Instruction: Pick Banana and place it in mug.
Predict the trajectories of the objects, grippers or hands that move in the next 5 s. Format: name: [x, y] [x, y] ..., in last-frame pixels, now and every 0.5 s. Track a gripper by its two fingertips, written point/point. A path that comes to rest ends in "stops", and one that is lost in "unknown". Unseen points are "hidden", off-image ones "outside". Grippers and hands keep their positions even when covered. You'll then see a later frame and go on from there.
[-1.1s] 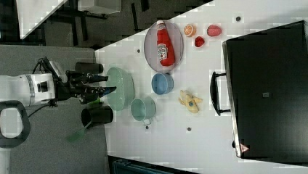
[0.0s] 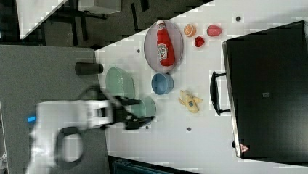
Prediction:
yellow peeled toy banana: [191, 101] [191, 102] [191, 102] [184, 100] [175, 98] [167, 96] [147, 100] [123, 107] [119, 105] [121, 101] [136, 108]
black two-finger gripper: [141, 102]/[154, 117] [167, 104]/[175, 113] [193, 105]/[196, 109] [193, 106]/[194, 108] [184, 107]/[185, 109] [174, 107]/[176, 109] [155, 112]/[156, 114] [131, 119]/[133, 121] [125, 116]/[128, 118] [125, 111]/[128, 113] [127, 111]/[136, 116]

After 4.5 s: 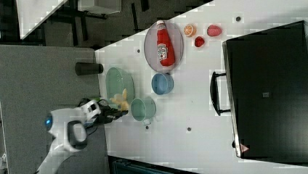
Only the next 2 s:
yellow peeled toy banana: [121, 100] [136, 107] [145, 112] stops
black two-finger gripper: [125, 111]/[128, 112] [127, 111]/[136, 116] [119, 112]/[131, 120] [94, 113]/[107, 125] [82, 114]/[95, 128]

